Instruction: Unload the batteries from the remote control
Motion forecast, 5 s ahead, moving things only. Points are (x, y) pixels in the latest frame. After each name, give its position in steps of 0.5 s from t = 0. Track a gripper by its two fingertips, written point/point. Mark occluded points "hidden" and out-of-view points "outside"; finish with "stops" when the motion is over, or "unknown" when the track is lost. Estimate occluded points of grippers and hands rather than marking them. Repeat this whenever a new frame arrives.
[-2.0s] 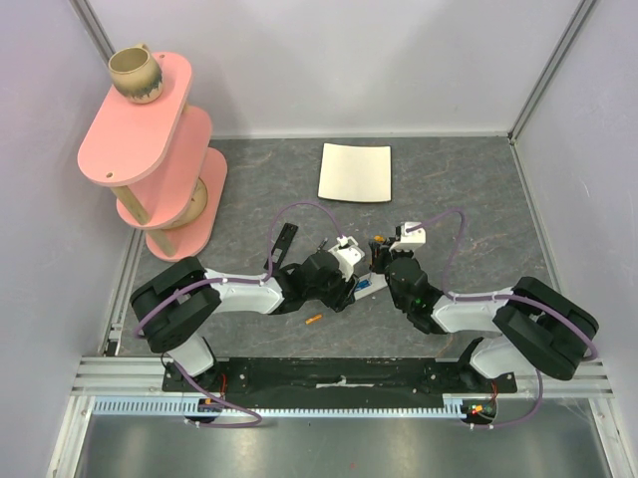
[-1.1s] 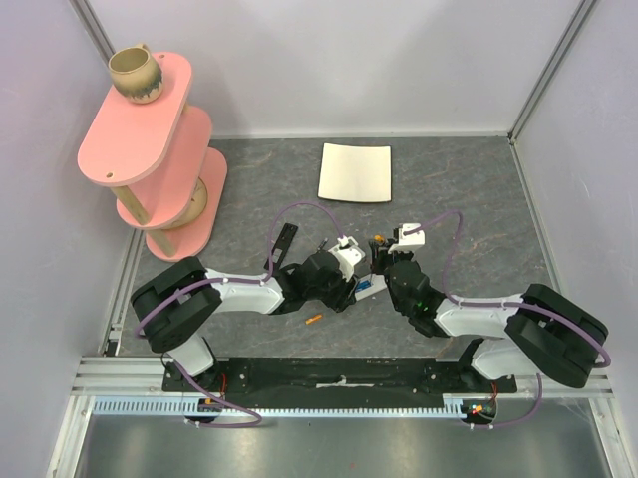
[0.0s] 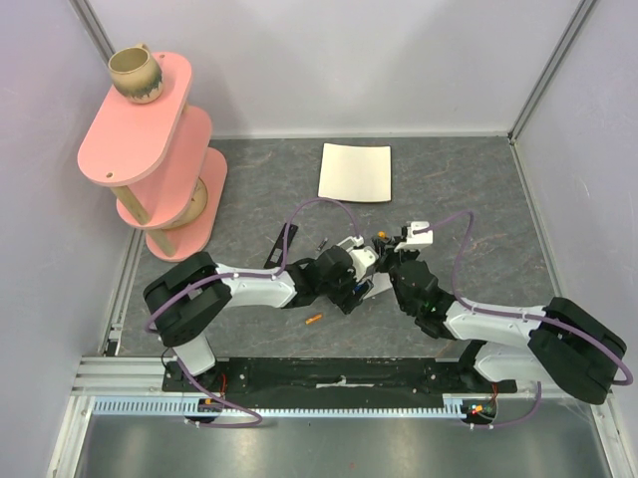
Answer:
robot's left gripper: (344, 282)/(360, 301) (345, 285)/(356, 299) (344, 288)/(357, 299) (345, 289)/(358, 300) (345, 289)/(359, 300) (345, 290)/(359, 300) (345, 290)/(359, 300) (345, 291)/(358, 302) (344, 291)/(358, 302) (344, 280)/(364, 299) (372, 275)/(378, 284)

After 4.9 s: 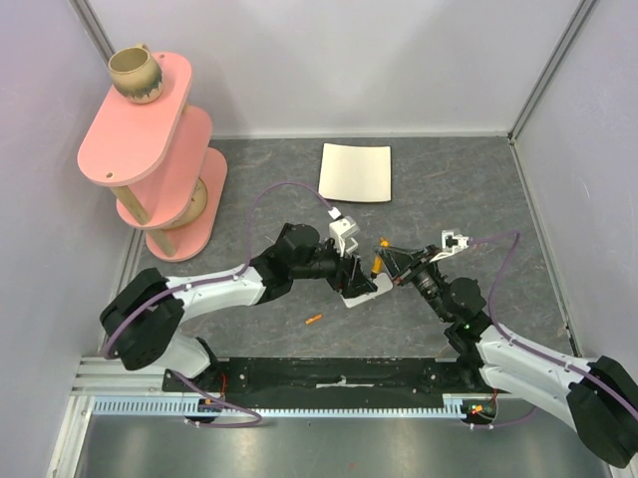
orange-handled screwdriver: (378, 262) (372, 265) (360, 269) (356, 271) (358, 269) (379, 265) (384, 265) (383, 267) (379, 267) stops
robot's left gripper: (364, 272)/(377, 287) (374, 280)/(374, 280) (356, 283)/(356, 283) (352, 285)/(352, 285) (346, 280)/(355, 291) (329, 285)/(346, 302) (348, 285)/(363, 305) (355, 288)/(365, 300) stops
robot's right gripper: (378, 246)/(379, 246) (371, 251)/(382, 248) (358, 254)/(373, 249) (356, 258)/(363, 255) (360, 255)/(360, 255) (391, 247)/(391, 247) (392, 250)/(392, 250) (389, 252)/(389, 252) (380, 252)/(380, 252) stops

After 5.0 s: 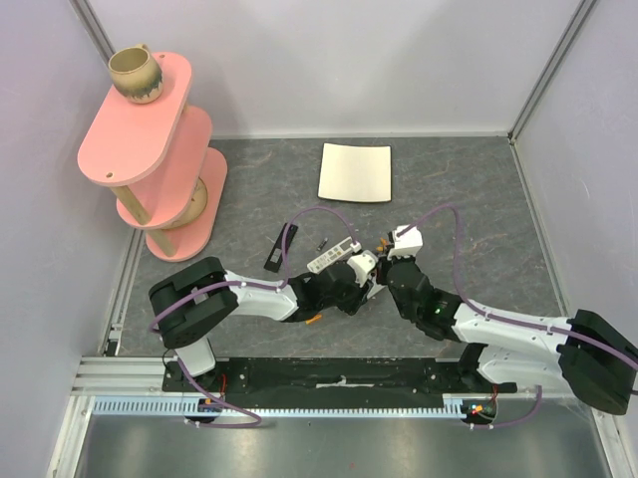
orange-handled screwdriver: (376, 266) (374, 272) (373, 276) (373, 278) (373, 279) (375, 278) (379, 276) (377, 274) (372, 276) stops
robot's left gripper: (354, 289)/(365, 300) (353, 293)/(364, 304) (353, 293)/(364, 304) (353, 293)/(364, 304) (341, 294)/(360, 313) (348, 301)/(357, 311) stops
robot's right gripper: (379, 251)/(379, 251) (376, 258)/(376, 258) (376, 263)/(376, 263) (378, 265)/(378, 265) (378, 264)/(378, 264) (380, 263)/(380, 263) (384, 260)/(384, 260) (381, 259)/(381, 259) (372, 264)/(372, 264) stops

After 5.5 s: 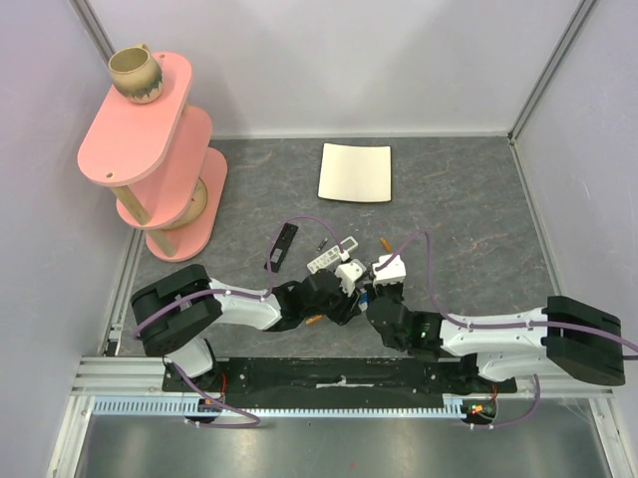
orange-handled screwdriver: (372, 282) (377, 284) (382, 286) (383, 287) (383, 285) (385, 280) (383, 279) (380, 278) (377, 277) (369, 272) (367, 272)
blue battery: (365, 297) (367, 296) (368, 296) (369, 296) (369, 296) (369, 296) (369, 296) (369, 296) (369, 295) (368, 293) (382, 244)
robot's right gripper: (374, 268)/(374, 268) (390, 274)/(390, 274) (390, 274)/(390, 274) (391, 274)/(391, 274) (390, 272)/(390, 272) (394, 265)/(394, 265) (389, 265)/(389, 265) (384, 264)/(384, 264) (382, 262)/(382, 262) (376, 259)/(376, 259) (375, 258)/(375, 258)

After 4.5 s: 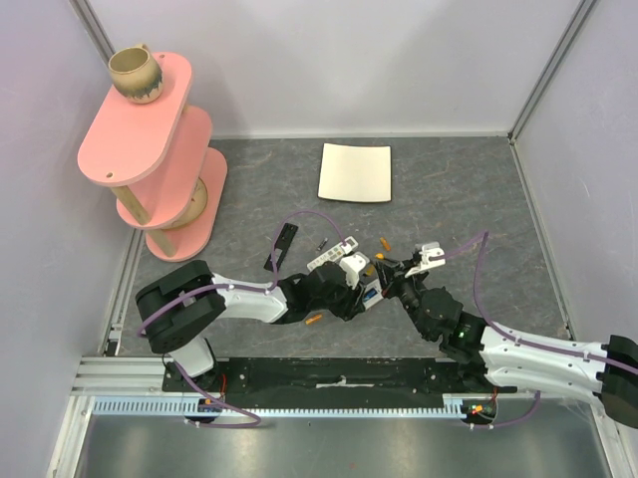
orange-handled screwdriver: (369, 272) (368, 272) (378, 270) (383, 275) (385, 279) (385, 280) (383, 280) (380, 281) (378, 278) (368, 280) (346, 289)
blue battery: (368, 293) (382, 243) (389, 240) stops
blue battery: (370, 296) (368, 292) (372, 298) (376, 299) (375, 299) (374, 299) (374, 299) hidden (355, 295) stops
robot's left gripper: (352, 298)/(362, 307) (349, 295)/(361, 305) (356, 306)/(370, 317) (368, 317)/(378, 326) (352, 317)/(354, 318) (354, 317)/(356, 318) (362, 307)/(363, 308) (363, 306)/(366, 308) (346, 292)/(360, 304) (302, 265)/(327, 282) (293, 267)/(319, 283)
robot's right gripper: (376, 258)/(376, 258) (376, 258)/(376, 258) (387, 256)/(387, 256) (391, 260)/(391, 260) (392, 264)/(392, 264) (393, 266)/(393, 266) (384, 267)/(384, 267) (387, 268)/(387, 268) (386, 262)/(386, 262) (378, 264)/(378, 264) (338, 275)/(338, 275)

